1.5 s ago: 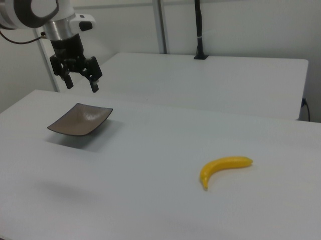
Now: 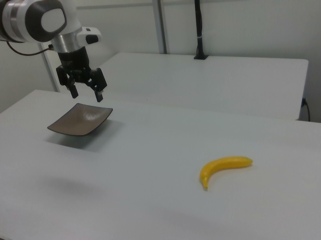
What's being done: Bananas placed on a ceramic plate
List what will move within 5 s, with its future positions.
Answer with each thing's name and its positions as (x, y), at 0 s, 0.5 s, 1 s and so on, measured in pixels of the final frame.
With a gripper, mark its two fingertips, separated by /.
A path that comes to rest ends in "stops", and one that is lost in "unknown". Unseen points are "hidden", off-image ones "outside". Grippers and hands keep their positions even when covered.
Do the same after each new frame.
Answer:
yellow banana: (222, 164) (222, 164) (222, 164) (222, 164) (222, 164) (222, 164) (222, 164) (211, 144) (200, 125) (167, 109) (107, 97)
gripper: (100, 100)/(77, 97) (132, 107)/(109, 102) (188, 122)/(165, 114) (217, 135)/(197, 124) (225, 153)/(206, 141) (228, 166)/(210, 153) (227, 170)/(212, 159) (223, 168)/(217, 164) (217, 144)/(211, 140) (168, 106)/(162, 103) (106, 99)/(101, 97)

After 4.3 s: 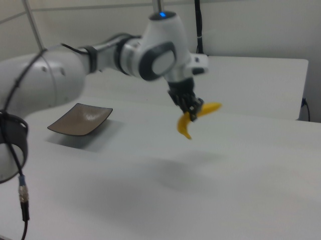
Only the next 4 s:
yellow banana: (195, 114) (135, 102) (96, 97) (89, 103) (83, 109) (80, 116) (79, 120) (82, 120) (84, 121)
gripper: (194, 120)/(188, 117) (132, 99)/(126, 97) (88, 100)/(84, 97) (81, 106)/(78, 103) (81, 114)/(78, 110) (80, 119)/(76, 114) (77, 111)/(67, 99) (60, 97)/(52, 87) (63, 91)/(50, 83)

